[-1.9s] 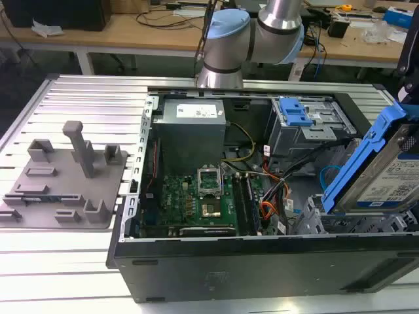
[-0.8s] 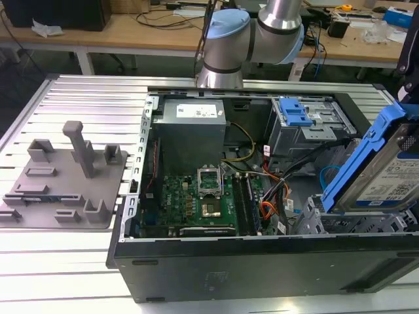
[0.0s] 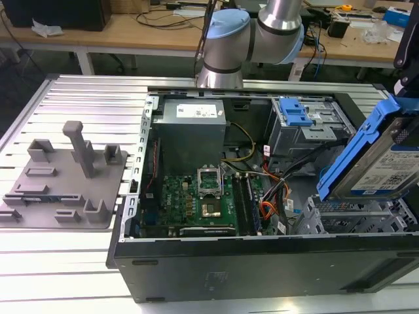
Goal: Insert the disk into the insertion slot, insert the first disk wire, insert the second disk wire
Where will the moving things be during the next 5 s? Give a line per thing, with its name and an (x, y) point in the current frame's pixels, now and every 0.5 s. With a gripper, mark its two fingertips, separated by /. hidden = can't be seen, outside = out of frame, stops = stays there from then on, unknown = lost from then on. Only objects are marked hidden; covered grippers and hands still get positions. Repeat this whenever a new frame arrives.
gripper: (389, 119)/(403, 139) (394, 119)/(408, 139) (397, 120)/(412, 140) (397, 120)/(411, 140) (396, 119)/(410, 138) (394, 116)/(408, 135) (391, 114)/(404, 132) (391, 114)/(404, 132) (389, 117)/(402, 135) (388, 120)/(400, 138) (386, 123)/(399, 141)

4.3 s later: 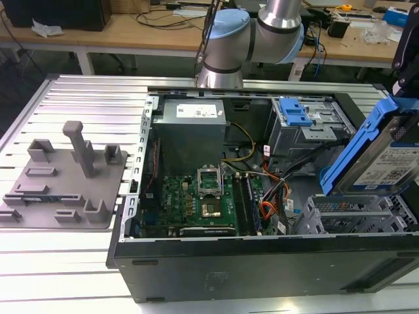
hard disk in blue caddy: (390, 150) (387, 153) (385, 156) (383, 159) (381, 161) (380, 163) (378, 166) (376, 168) (374, 170) stops
gripper: (388, 119)/(401, 137) (387, 122)/(400, 140) (385, 124)/(397, 142) (382, 128)/(395, 146) (380, 131)/(392, 149) (379, 133)/(390, 151) (377, 136)/(388, 154) (375, 138)/(386, 156) (373, 141)/(384, 159) (370, 145)/(381, 162) (370, 146)/(380, 163)

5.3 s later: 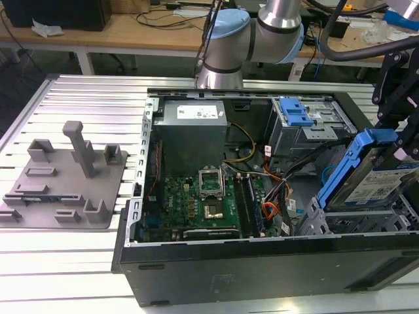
hard disk in blue caddy: (375, 173) (376, 174) (377, 174) (378, 175) (374, 180) (370, 185) (366, 192) (357, 204) (348, 216) (340, 225) (340, 225)
gripper: (371, 145)/(382, 163) (375, 142)/(386, 160) (375, 143)/(387, 161) (374, 147)/(385, 164) (369, 154)/(380, 171) (365, 161)/(374, 178) (361, 167)/(370, 184) (358, 168)/(369, 189) (356, 163)/(372, 193) stops

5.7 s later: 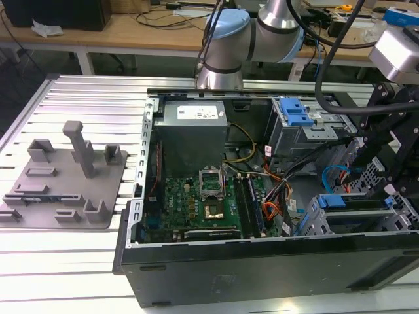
gripper: (356, 164)/(372, 194) (357, 164)/(373, 194) (359, 164)/(376, 194) (363, 163)/(380, 192) (352, 147)/(367, 171) (344, 134)/(357, 152) (347, 141)/(357, 154) (352, 143)/(363, 157) (364, 151)/(376, 163) (365, 151)/(377, 162) (362, 154)/(373, 165)

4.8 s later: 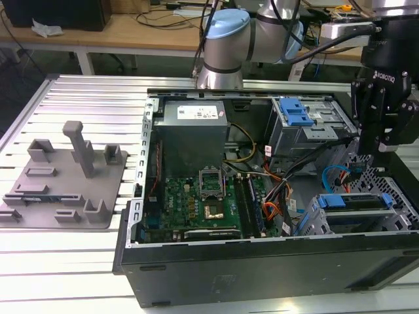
gripper: (363, 153)/(376, 163) (359, 153)/(369, 163) (358, 148)/(368, 156) (357, 152)/(367, 160) (354, 154)/(363, 162) (352, 155)/(361, 164) (353, 157)/(362, 165) (350, 156)/(359, 164) stops

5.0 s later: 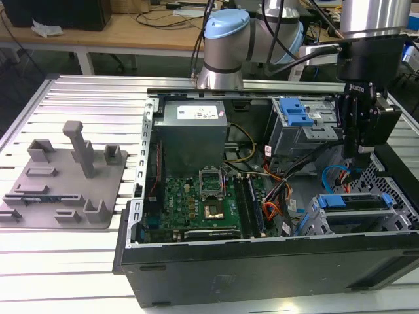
gripper: (349, 156)/(359, 164) (349, 156)/(359, 165) (350, 158)/(358, 164) (351, 159)/(358, 165) (351, 160)/(358, 165) (354, 162)/(356, 164) (355, 162)/(357, 164) (361, 162)/(363, 164) (361, 162)/(363, 164) (358, 162)/(360, 164) (354, 163)/(356, 165)

